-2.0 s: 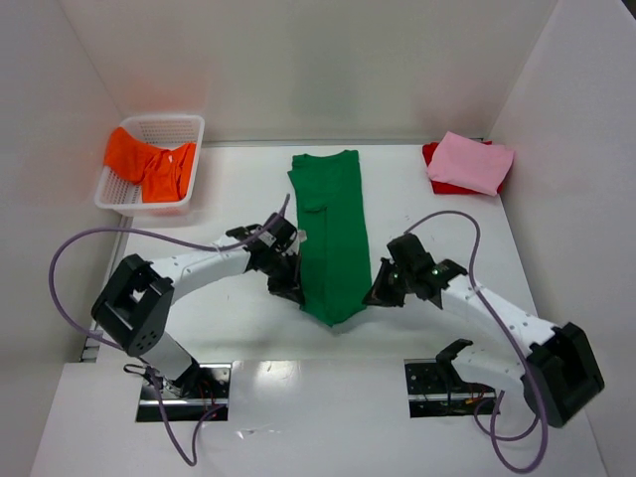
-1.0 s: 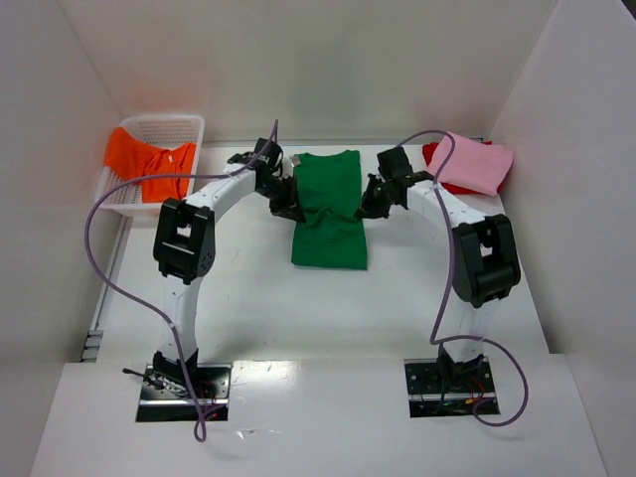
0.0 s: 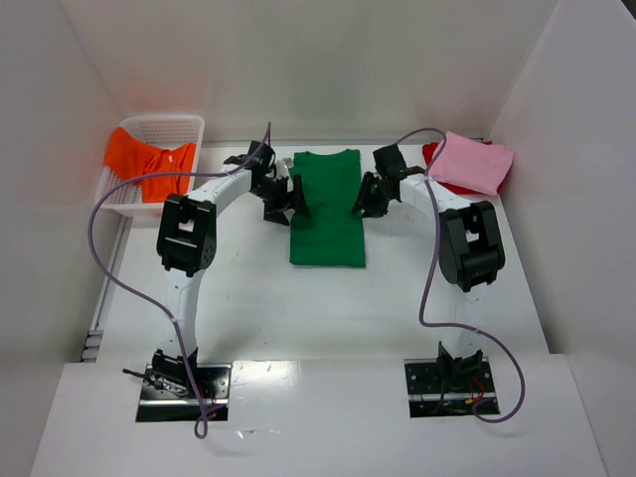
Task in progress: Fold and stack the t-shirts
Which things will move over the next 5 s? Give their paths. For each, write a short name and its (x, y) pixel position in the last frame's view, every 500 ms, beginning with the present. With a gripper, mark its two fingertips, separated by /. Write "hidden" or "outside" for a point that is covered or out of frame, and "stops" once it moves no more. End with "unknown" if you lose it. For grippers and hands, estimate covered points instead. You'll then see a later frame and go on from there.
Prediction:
left gripper: (288, 225)/(309, 216) (289, 204)/(295, 201) (292, 212)/(295, 210) (294, 215)/(297, 212) (288, 206)/(297, 203) (273, 227)/(296, 221) (274, 246)/(296, 243) (277, 262)/(295, 261) (286, 263)/(292, 261) (288, 263)/(294, 261) (285, 265)/(300, 262)
right gripper: (352, 211)/(362, 217) (357, 197)/(362, 200) (347, 214)/(352, 218) (345, 212)/(348, 215) (349, 210)/(352, 213) (355, 206)/(383, 218) (354, 238)/(377, 249) (354, 264)/(371, 273) (359, 263)/(364, 267) stops

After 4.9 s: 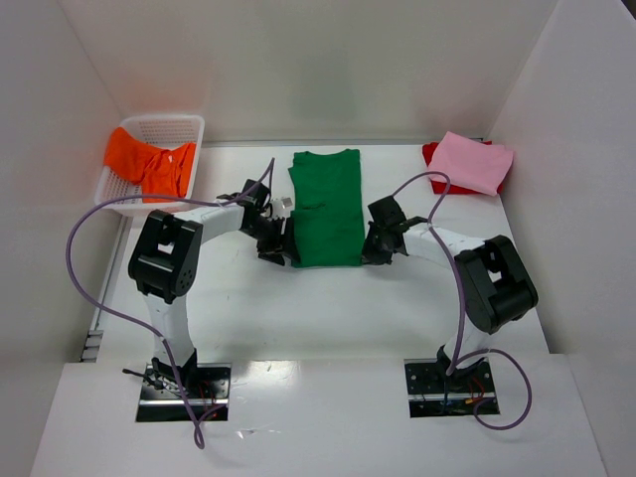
green t-shirt: (327, 210) (327, 210) (327, 210) (325, 213) (323, 215) (322, 207) (322, 200) (324, 197) stops
left gripper: (284, 264)/(300, 261) (288, 267)/(299, 264) (293, 267)/(298, 265) (291, 268)/(293, 266) (285, 264)/(288, 262) (282, 230)/(285, 227) (283, 197)/(286, 194) (281, 184)/(291, 180) (273, 180)/(291, 173) (282, 178)/(297, 171) (294, 182)/(307, 177)
right gripper: (360, 261)/(363, 264) (360, 261)/(363, 264) (359, 261)/(362, 264) (361, 264)/(364, 267) (362, 261)/(365, 264) (360, 225)/(363, 228) (358, 190)/(361, 193) (357, 172)/(362, 177) (354, 168)/(369, 176) (353, 173)/(368, 179) (358, 176)/(368, 181)

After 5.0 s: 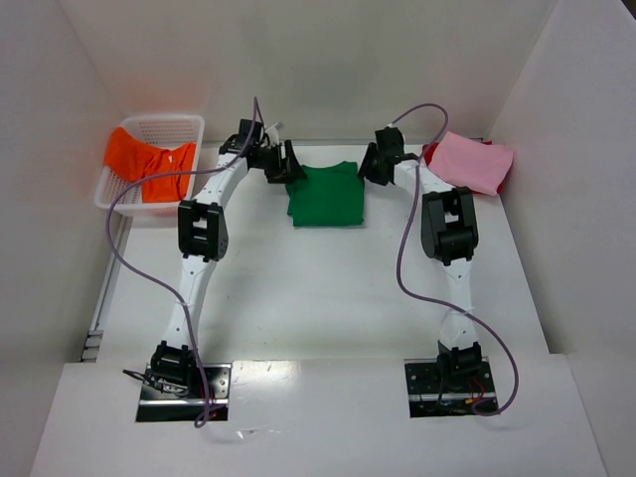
green t-shirt: (326, 196) (326, 196) (326, 190) (325, 184) (325, 180) stops
left gripper: (294, 182)/(307, 177) (297, 177)/(307, 173) (294, 172)/(301, 168) (290, 166)/(295, 163) (289, 166)/(293, 163) (295, 188)/(306, 184) (302, 210)/(319, 205) (302, 213)/(318, 206) (305, 209)/(316, 204) (307, 211)/(311, 208) (302, 214)/(313, 208)
right gripper: (358, 176)/(368, 181) (358, 178)/(364, 182) (354, 165)/(359, 169) (351, 152)/(355, 156) (348, 144)/(354, 149) (352, 160)/(363, 166) (355, 177)/(373, 183) (354, 186)/(373, 191) (355, 185)/(366, 189) (358, 181)/(362, 184) (360, 181)/(368, 185)

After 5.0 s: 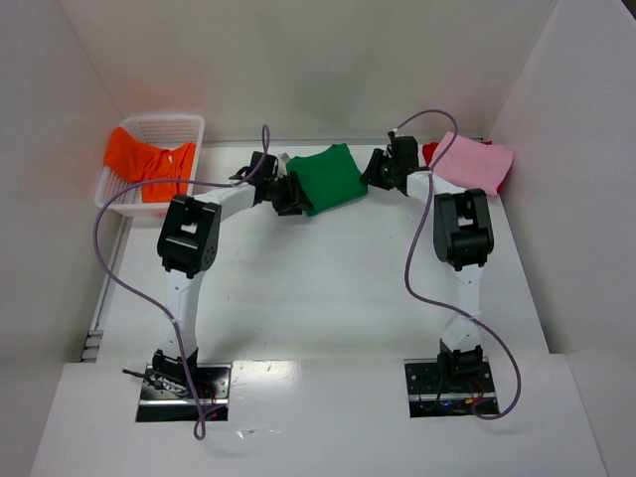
green t-shirt: (327, 179) (329, 180) (324, 193) (317, 210) (317, 232) (312, 244) (311, 245) (311, 245) (310, 245) (306, 246) (318, 234)
left gripper: (302, 214)/(313, 208) (310, 214)/(314, 211) (301, 227)/(305, 225) (290, 244)/(293, 242) (283, 262)/(286, 260) (268, 269)/(283, 263) (262, 226)/(281, 220) (264, 218)/(284, 212) (264, 215)/(284, 210) (262, 219)/(282, 215) (258, 219)/(279, 214)
right gripper: (360, 181)/(369, 185) (361, 192)/(366, 196) (356, 206)/(360, 210) (352, 224)/(355, 227) (352, 249)/(355, 252) (357, 255)/(372, 261) (354, 229)/(375, 236) (343, 236)/(368, 247) (322, 236)/(348, 245) (328, 239)/(343, 245) (343, 227)/(350, 229)

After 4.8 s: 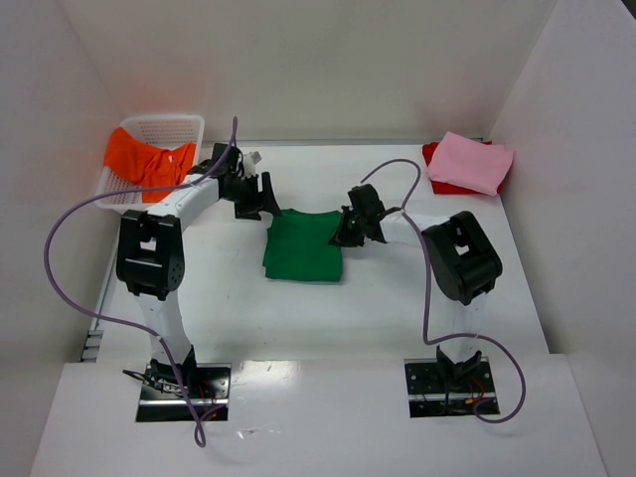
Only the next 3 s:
green t-shirt: (304, 246) (338, 214) (389, 181) (433, 167) (462, 156) (473, 155) (468, 163)
left gripper: (260, 219)/(281, 215) (255, 219)/(275, 213) (245, 219)/(265, 213) (241, 222)/(261, 216) stops
right gripper: (330, 242)/(339, 245) (361, 204)/(367, 205) (402, 166)/(407, 168) (441, 149)/(446, 151) (470, 138)/(476, 139) (478, 135)/(502, 137) (468, 125)/(523, 128)

